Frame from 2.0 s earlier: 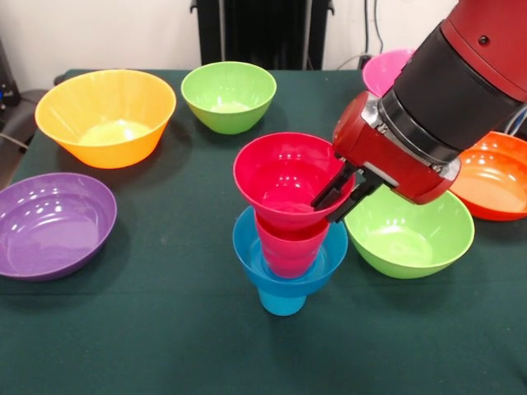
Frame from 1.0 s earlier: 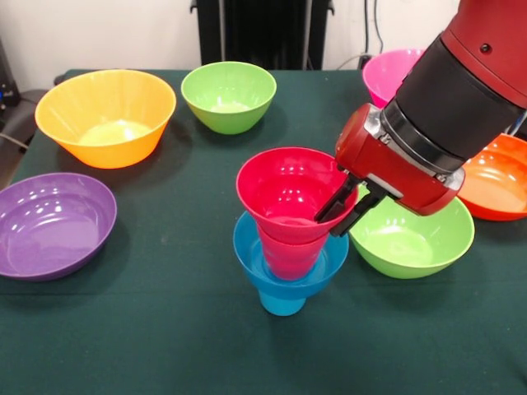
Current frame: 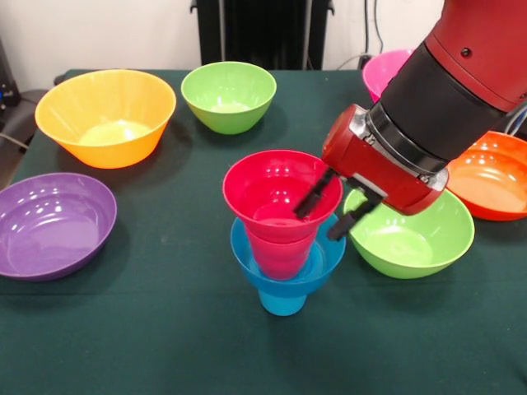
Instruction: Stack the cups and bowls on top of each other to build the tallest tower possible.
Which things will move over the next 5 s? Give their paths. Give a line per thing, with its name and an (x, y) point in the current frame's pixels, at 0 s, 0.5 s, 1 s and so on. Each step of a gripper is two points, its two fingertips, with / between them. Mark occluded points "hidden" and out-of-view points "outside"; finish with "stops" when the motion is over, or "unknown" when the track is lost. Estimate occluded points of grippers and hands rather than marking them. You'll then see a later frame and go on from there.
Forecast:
robot gripper: (299, 215)/(332, 237) (290, 211)/(337, 241) (282, 204)/(328, 235) (289, 144)/(347, 181) (354, 65)/(433, 100) (436, 0)/(525, 23) outside outside outside outside outside

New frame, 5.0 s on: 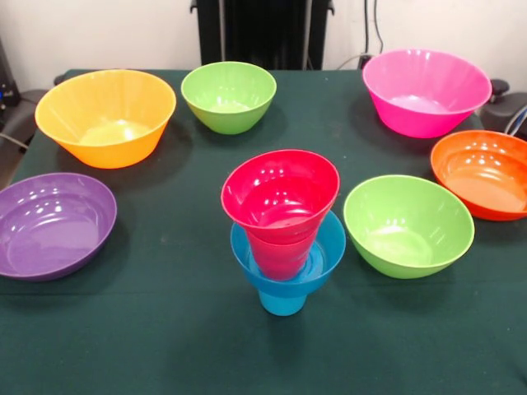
robot gripper: outside outside (196, 0)/(237, 4) (187, 4)/(226, 15) (182, 16)/(221, 30) (195, 33)/(233, 45) (220, 50)/(256, 60) (244, 71)/(279, 79) (254, 88)/(287, 95) (254, 91)/(286, 98) (255, 93)/(283, 100)

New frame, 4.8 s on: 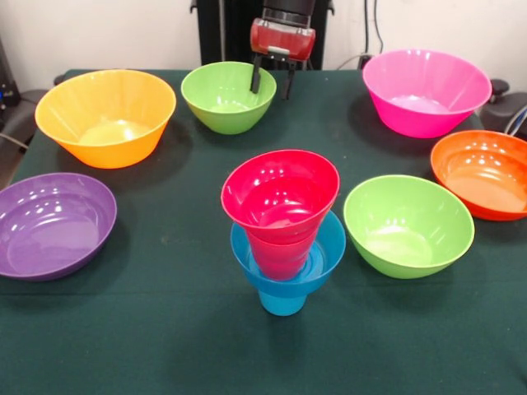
green bowl: (229, 96) (231, 96) (231, 95) (225, 92) (240, 71) (264, 46) (276, 27) (264, 8) (226, 0) (221, 0) (297, 38)
robot gripper: (254, 92)/(285, 100) (257, 94)/(281, 100) (259, 95)/(276, 99) (257, 93)/(270, 97) (271, 74)/(283, 81) (295, 56)/(306, 64) (311, 39)/(323, 50) (306, 13)/(320, 23) (275, 0)/(290, 12) (277, 15)/(294, 32) (365, 56)/(386, 80)

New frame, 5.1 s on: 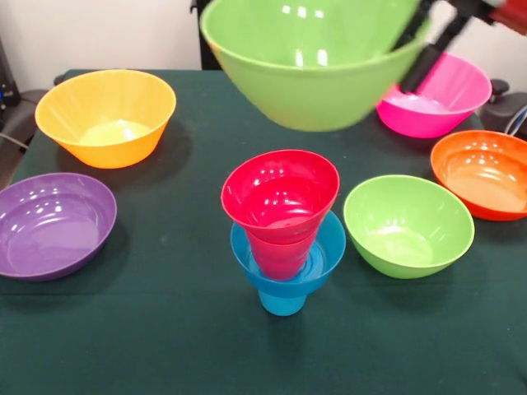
green bowl: (315, 48) (370, 79) (388, 106) (386, 115) (379, 101) (361, 81) (331, 72) (319, 72) (323, 76) (328, 77) (308, 90)
robot gripper: (385, 65)/(407, 91) (438, 98)/(464, 122) (457, 128)/(486, 149) (456, 138)/(485, 159) (449, 122)/(478, 144) (432, 95)/(459, 123) (410, 79)/(434, 110) (399, 76)/(422, 107) (400, 78)/(424, 111) (404, 79)/(428, 112) (380, 94)/(403, 124)

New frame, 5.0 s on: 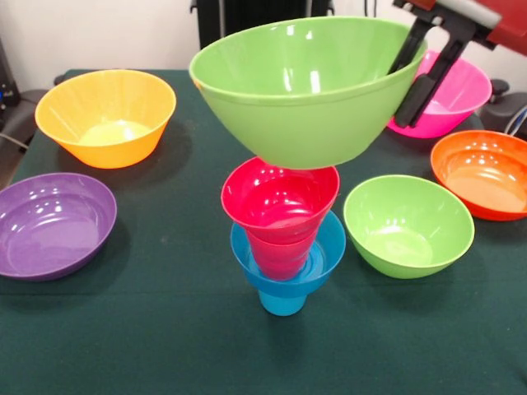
green bowl: (308, 90) (285, 99) (275, 105) (281, 112) (285, 123) (289, 128) (278, 137) (271, 145) (268, 148) (254, 143) (231, 133)
robot gripper: (380, 94)/(403, 124) (354, 106)/(376, 136) (343, 114)/(365, 142) (351, 118)/(373, 148) (357, 128)/(380, 158) (361, 132)/(384, 163) (345, 143)/(367, 172) (337, 151)/(358, 180) (333, 155)/(354, 183) (314, 152)/(333, 178) (289, 146)/(309, 170)

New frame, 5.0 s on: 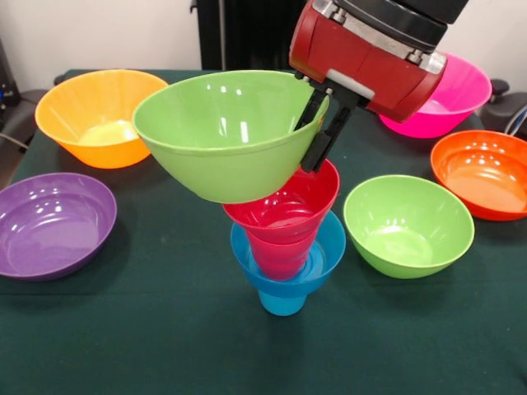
green bowl: (231, 133) (231, 136) (236, 137) (245, 137) (259, 139) (265, 139) (266, 139) (270, 141) (271, 142) (270, 150) (269, 152)
robot gripper: (289, 146)/(309, 170) (288, 148)/(308, 173) (293, 150)/(312, 174) (303, 151)/(323, 174) (317, 152)/(338, 175) (323, 152)/(343, 175) (324, 152)/(344, 175) (328, 154)/(348, 177) (328, 156)/(348, 179) (325, 164)/(345, 186) (324, 166)/(344, 188)

